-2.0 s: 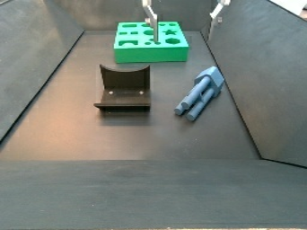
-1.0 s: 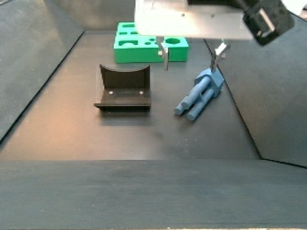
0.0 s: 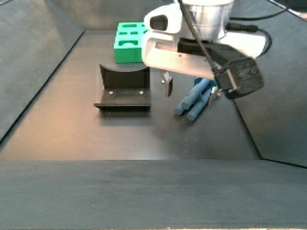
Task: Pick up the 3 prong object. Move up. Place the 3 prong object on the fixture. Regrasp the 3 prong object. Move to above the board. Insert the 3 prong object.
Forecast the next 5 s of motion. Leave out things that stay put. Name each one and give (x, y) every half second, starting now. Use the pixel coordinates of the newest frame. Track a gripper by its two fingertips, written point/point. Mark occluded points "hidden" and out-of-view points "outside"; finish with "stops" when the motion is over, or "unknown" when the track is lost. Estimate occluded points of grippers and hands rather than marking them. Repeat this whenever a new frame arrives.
blue three-prong object: (202, 92) (202, 92) (201, 92) (202, 93) (204, 94) (206, 84) (209, 73) (211, 50) (205, 25) (190, 8) (164, 3)
gripper: (171, 95)/(206, 104) (172, 102)/(204, 114) (173, 104)/(203, 118) (181, 108)/(194, 115) (183, 110)/(197, 116) (185, 104)/(199, 110) (187, 89)/(202, 96) (190, 66)/(207, 72) (195, 40)/(215, 45) (173, 25)/(193, 28) (152, 17)/(172, 20)

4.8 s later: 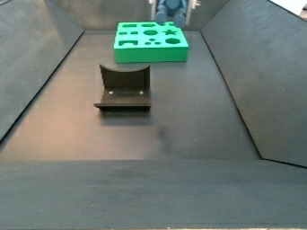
blue three-prong object: (172, 4) (153, 2) (137, 7) (125, 13) (123, 26) (125, 55) (124, 68) stops
gripper: (160, 20)/(180, 23) (141, 15)/(161, 17) (126, 28)/(146, 30) (112, 30)/(132, 30) (114, 42)/(133, 42) (117, 72)/(133, 72) (116, 94)/(131, 94) (107, 93)/(140, 93) (101, 74)/(138, 73) (96, 49)/(136, 48) (95, 7)/(135, 5)

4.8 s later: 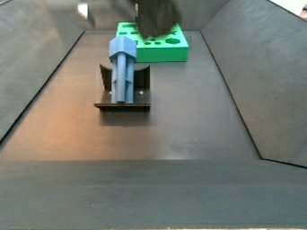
blue three-prong object: (123, 68) (123, 68) (123, 68) (123, 68) (123, 68) (123, 68) (123, 68) (123, 68) (123, 68) (120, 59) (116, 46)
gripper: (95, 25)/(135, 23) outside outside outside outside outside outside (102, 11)/(142, 8) (106, 40)/(143, 37) (109, 61)/(142, 58) (112, 49)/(128, 48)

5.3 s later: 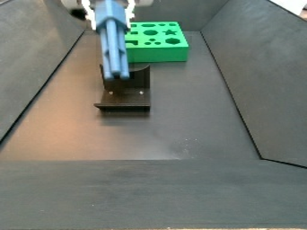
blue three-prong object: (113, 37) (102, 14) hidden hidden hidden hidden hidden hidden hidden hidden (151, 2)
gripper: (106, 33)/(122, 33) (93, 3)/(112, 4) outside outside outside outside outside outside outside outside outside

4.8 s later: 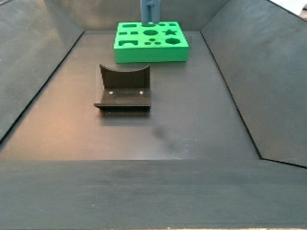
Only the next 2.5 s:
blue three-prong object: (150, 0) (151, 5) (152, 9) (153, 14) (152, 17) (152, 24)
gripper: outside outside outside outside/(157, 2) (149, 1)/(156, 4) (149, 8)/(156, 11)

